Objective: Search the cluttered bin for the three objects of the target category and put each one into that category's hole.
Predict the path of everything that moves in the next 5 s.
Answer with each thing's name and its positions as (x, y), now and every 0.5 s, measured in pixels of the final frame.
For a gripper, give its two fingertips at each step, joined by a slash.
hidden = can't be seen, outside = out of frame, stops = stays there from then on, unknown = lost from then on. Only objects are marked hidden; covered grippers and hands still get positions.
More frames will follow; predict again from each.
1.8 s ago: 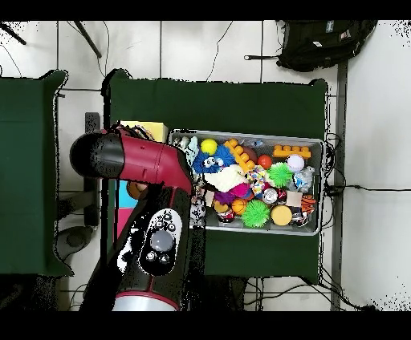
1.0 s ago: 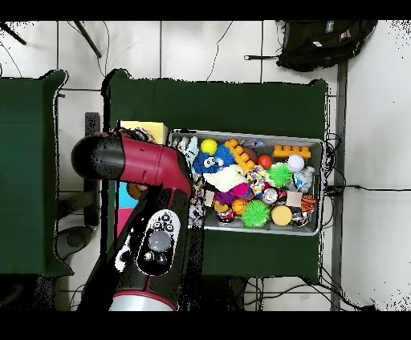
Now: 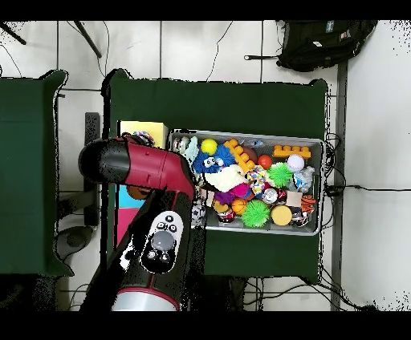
gripper: (149, 143)/(149, 143) (151, 142)/(151, 142) (150, 141)/(150, 141) (154, 141)/(154, 141) (157, 137)/(157, 137) (155, 136)/(157, 137) (154, 135)/(157, 137) (153, 136)/(156, 137) (150, 140)/(153, 142) (142, 143)/(149, 146) (140, 138)/(152, 143)

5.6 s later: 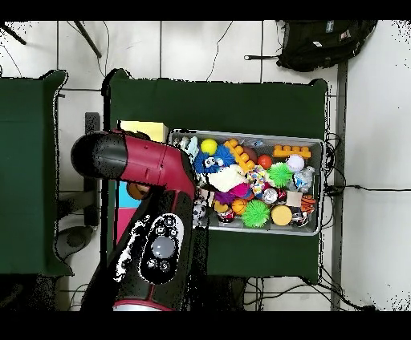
gripper: (137, 138)/(150, 145) (141, 142)/(155, 148) (163, 143)/(176, 150) (189, 149)/(201, 158) (200, 161)/(212, 169) (194, 170)/(205, 177) (187, 174)/(199, 181) (184, 174)/(196, 181) (179, 175)/(191, 181) (172, 183)/(184, 189) (169, 198)/(180, 204)

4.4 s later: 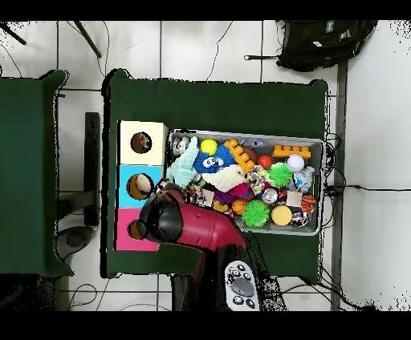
gripper: (173, 182)/(184, 188) (169, 198)/(180, 203) (169, 202)/(181, 208) (169, 208)/(180, 214) (168, 211)/(180, 217) (168, 215)/(180, 220) (168, 210)/(180, 215) (168, 209)/(180, 215) (174, 205)/(186, 211) (177, 201)/(189, 207) (177, 202)/(189, 208)

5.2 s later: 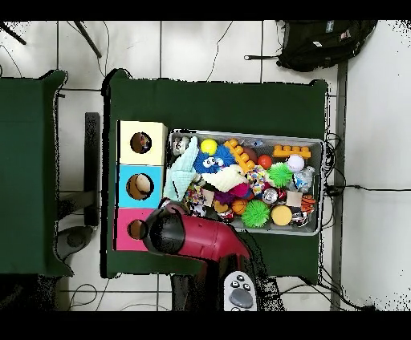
gripper: (177, 202)/(189, 208) (179, 203)/(192, 209) (187, 205)/(199, 210) (193, 208)/(204, 213) (190, 211)/(202, 216) (186, 209)/(197, 214) (193, 198)/(204, 202) (195, 200)/(206, 205) (195, 200)/(206, 204) (202, 202)/(202, 202) (202, 200)/(202, 200)

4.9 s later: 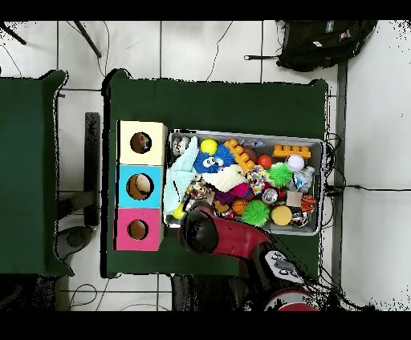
gripper: (202, 200)/(202, 200) (201, 199)/(201, 199) (194, 195)/(194, 195) (191, 194)/(191, 194) (188, 192)/(188, 192) (188, 195)/(188, 195) (188, 199)/(188, 199) (189, 198)/(189, 198) (187, 188)/(200, 193) stops

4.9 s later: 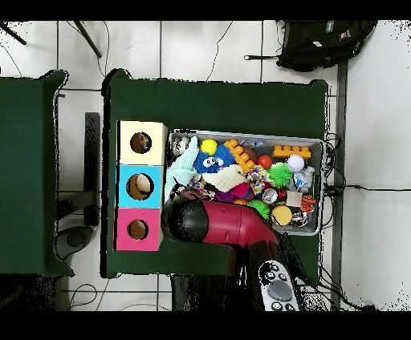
gripper: (189, 188)/(201, 193) (188, 182)/(201, 187) (189, 175)/(202, 179) (189, 171)/(202, 175) (187, 170)/(200, 175) (184, 170)/(197, 174) (182, 170)/(195, 175) (182, 170)/(195, 175) (182, 170)/(195, 175) (181, 171)/(194, 175) (178, 171)/(191, 175)

